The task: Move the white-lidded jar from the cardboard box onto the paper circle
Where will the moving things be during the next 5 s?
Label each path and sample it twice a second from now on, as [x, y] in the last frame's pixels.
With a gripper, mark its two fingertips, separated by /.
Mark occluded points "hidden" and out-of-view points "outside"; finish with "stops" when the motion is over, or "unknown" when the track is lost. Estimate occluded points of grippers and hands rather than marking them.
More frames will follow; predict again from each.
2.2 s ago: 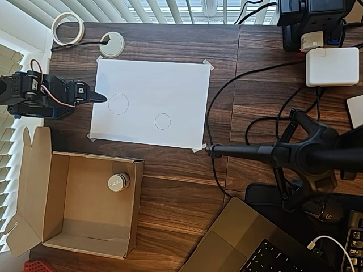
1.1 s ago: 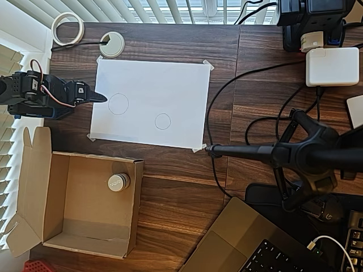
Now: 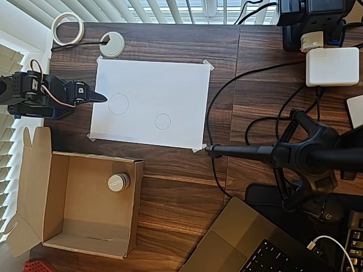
black robot gripper: [107, 100]/[105, 101] [110, 99]/[108, 100] [113, 98]/[110, 100] [109, 98]/[99, 106] [106, 135]/[91, 145] [103, 193]/[85, 203] [117, 190]/[99, 204] [130, 184]/[113, 200] [131, 179]/[115, 195] [130, 174]/[114, 191] [130, 175]/[114, 191]

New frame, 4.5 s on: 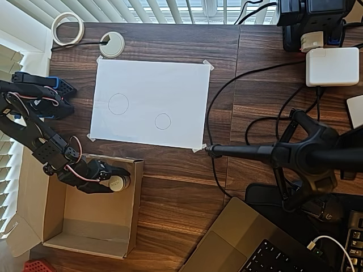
white-lidded jar: [119, 182] [119, 183] [120, 183] [116, 184] [108, 184] [106, 176] [133, 137] [149, 120] [156, 119] [159, 120] [160, 121]
black robot gripper: [130, 174]/[113, 191] [130, 175]/[114, 191] [130, 176]/[115, 192] [127, 176]/[112, 193] [119, 177]/[104, 194] [119, 168]/[103, 188] [142, 127]/[134, 148] [155, 110]/[152, 130] [161, 109]/[159, 129] [165, 111]/[163, 131] [167, 111]/[164, 132]

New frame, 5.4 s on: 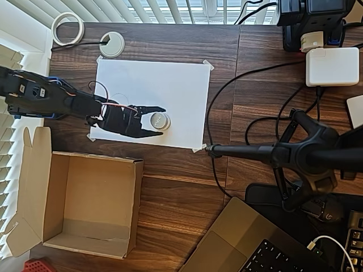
black robot gripper: [166, 110]/[163, 134] [151, 95]/[148, 120] [132, 89]/[130, 107] [116, 94]/[114, 100] [109, 98]/[107, 99] [108, 100]/[106, 101] stops

